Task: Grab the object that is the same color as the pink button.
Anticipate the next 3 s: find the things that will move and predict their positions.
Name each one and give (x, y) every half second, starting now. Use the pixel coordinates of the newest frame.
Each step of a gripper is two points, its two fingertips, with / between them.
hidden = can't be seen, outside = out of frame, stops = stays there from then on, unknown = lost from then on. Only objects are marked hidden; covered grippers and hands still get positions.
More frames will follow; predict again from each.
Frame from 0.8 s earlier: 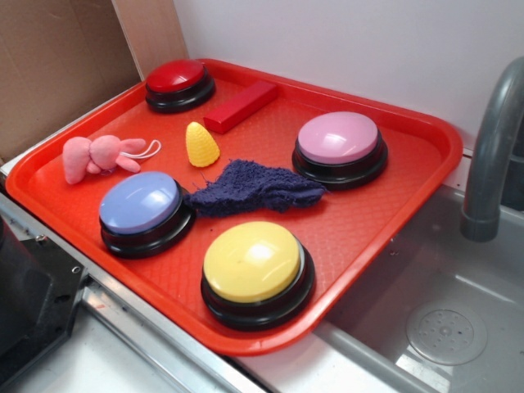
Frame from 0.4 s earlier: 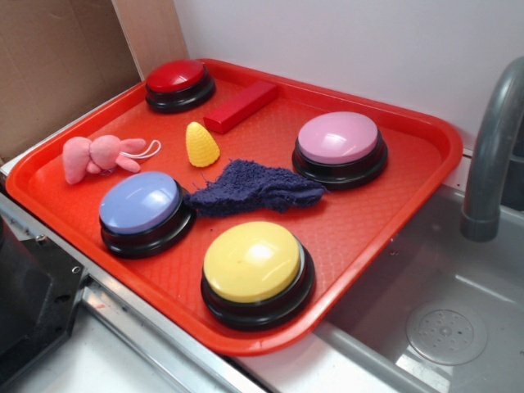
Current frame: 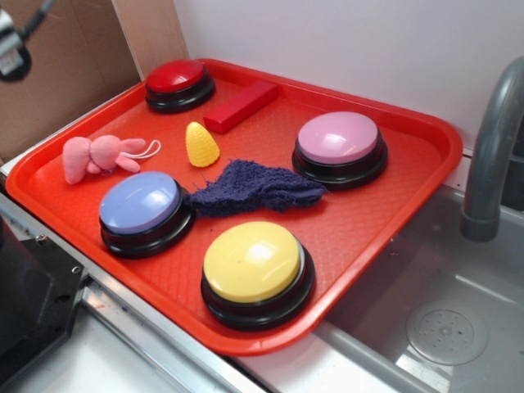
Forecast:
pink plush bunny: (102, 156) (102, 156) (102, 156) (102, 156) (101, 154) (81, 104) (60, 54)
robot's right gripper: outside/(15, 66) (4, 70)/(29, 107) (56, 94)/(65, 133) (83, 129)/(85, 165) (92, 146)/(95, 173) (82, 144)/(90, 166) (39, 61)/(63, 79)

